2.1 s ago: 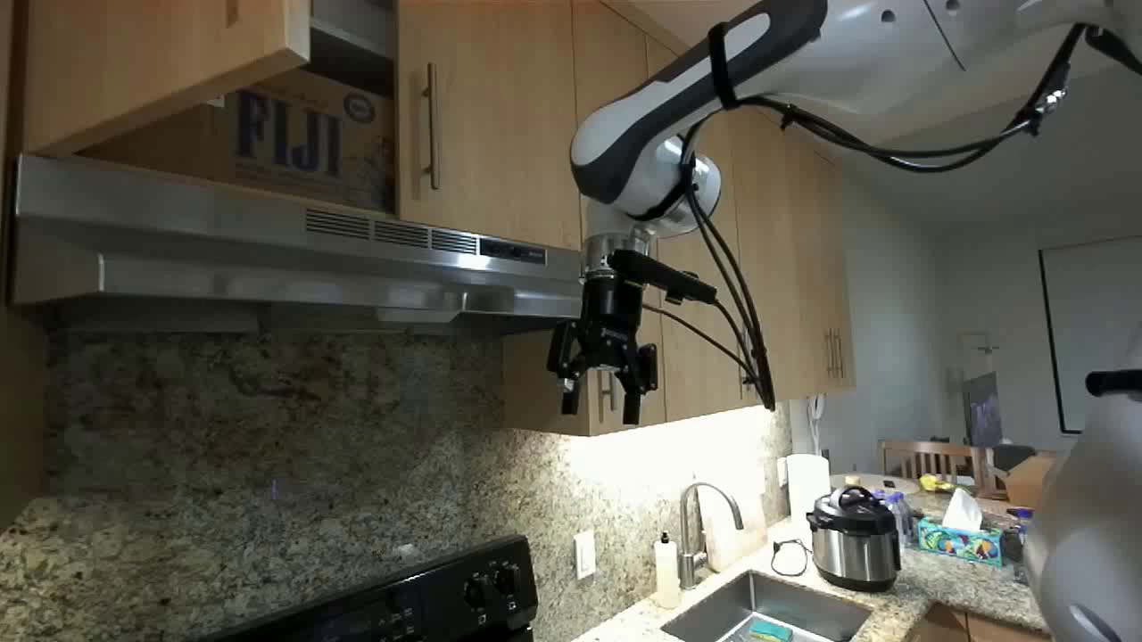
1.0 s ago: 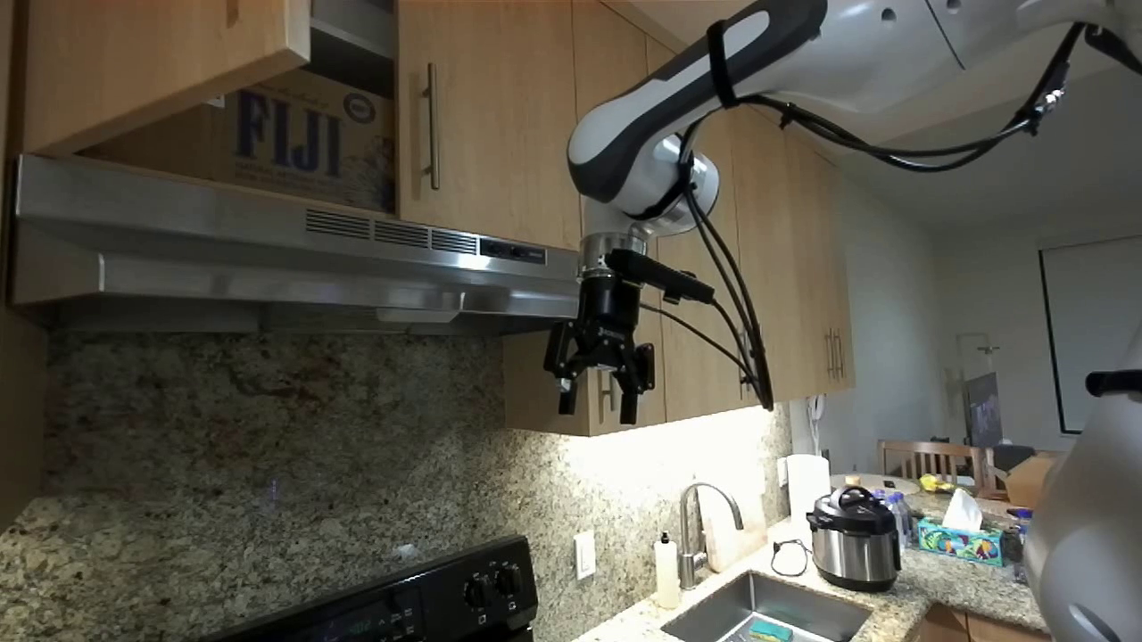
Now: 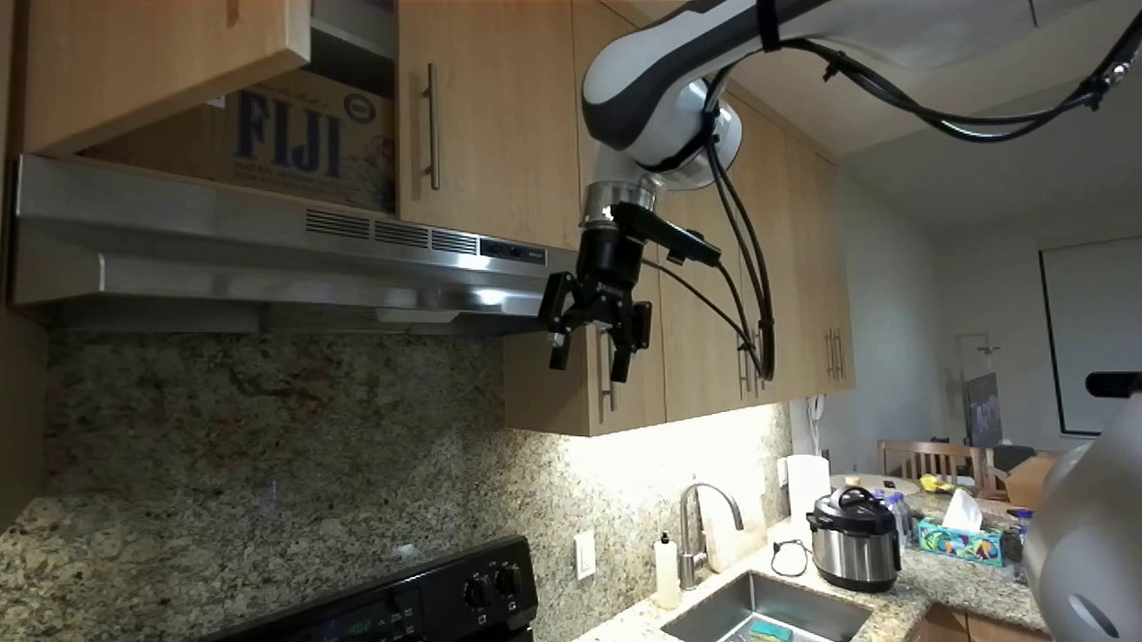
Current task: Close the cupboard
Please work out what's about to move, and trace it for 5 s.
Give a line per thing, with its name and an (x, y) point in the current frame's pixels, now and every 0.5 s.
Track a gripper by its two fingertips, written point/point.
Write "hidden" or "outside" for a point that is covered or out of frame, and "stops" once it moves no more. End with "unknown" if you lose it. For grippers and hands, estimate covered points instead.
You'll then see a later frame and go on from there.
gripper: (617, 381)/(560, 371) (645, 353)/(591, 346) (680, 313)/(635, 312) (685, 260)/(643, 260) (659, 207)/(616, 202) (623, 162)/(578, 158) (567, 108)/(517, 105) (529, 59)/(469, 57) (523, 15)/(450, 9) outside outside

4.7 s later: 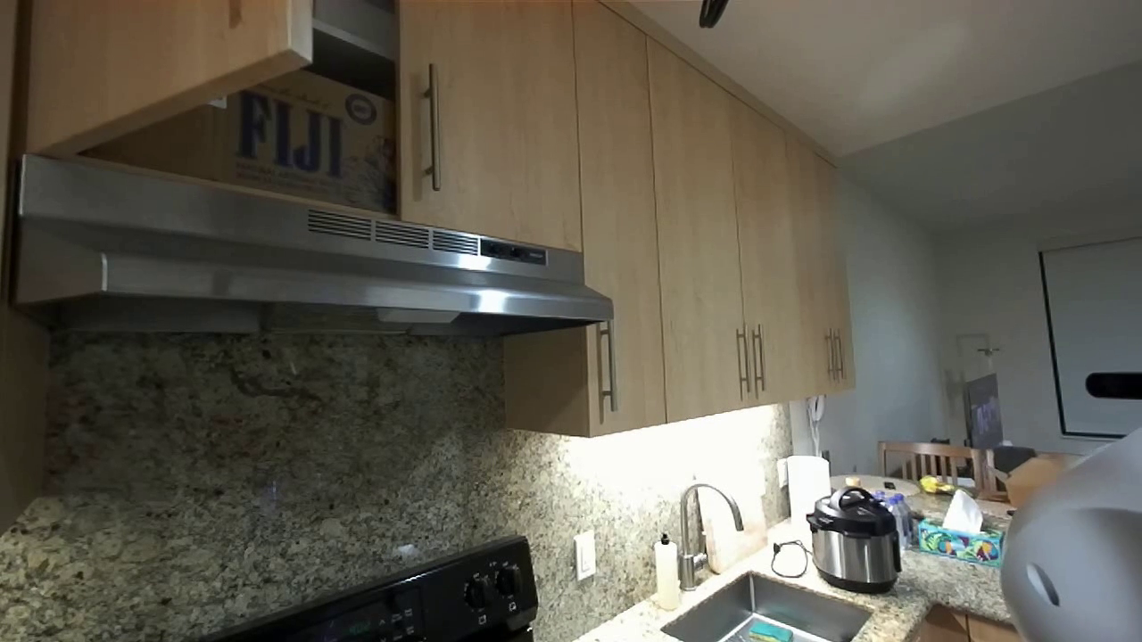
wooden cupboard door with bar handle: (150, 53) (150, 53) (150, 53) (153, 54) (167, 60) (189, 68) (211, 75) (222, 81) stops
gripper: outside outside outside outside outside outside outside (468, 54)/(414, 47) (453, 110)/(400, 99) (455, 157)/(405, 150) (444, 188)/(394, 183)

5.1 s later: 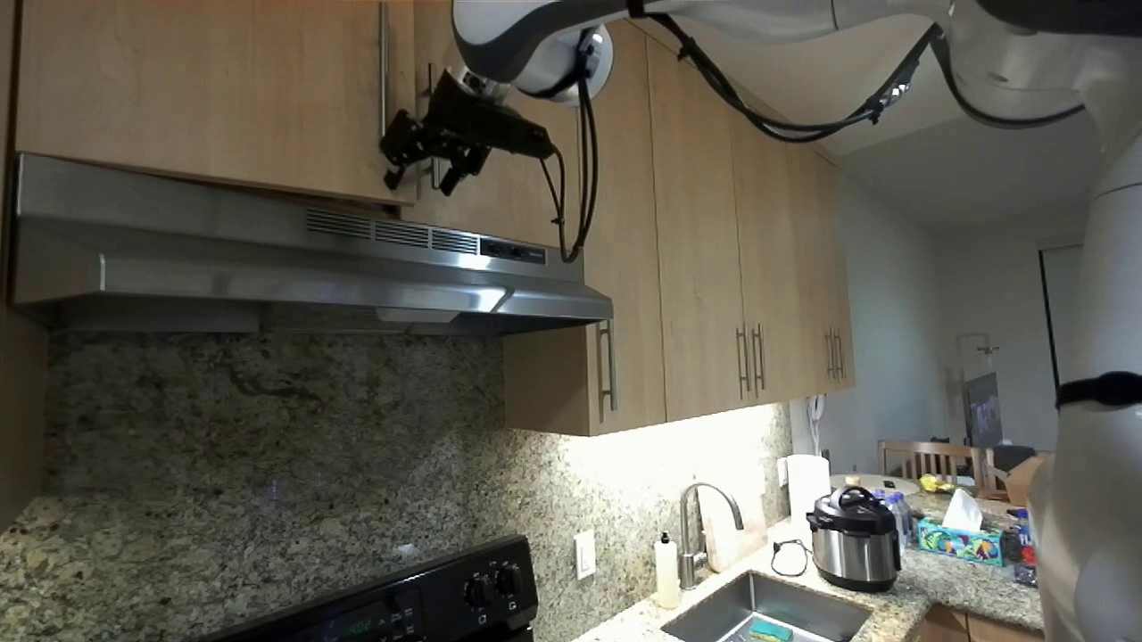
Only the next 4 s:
gripper: (442, 192)/(392, 186) (434, 192)/(381, 183) (432, 204)/(376, 192) (460, 199)/(400, 184) (540, 213)/(478, 200) (597, 322)/(534, 305) (667, 447)/(602, 446) (692, 490)/(632, 507) (684, 496)/(626, 515)

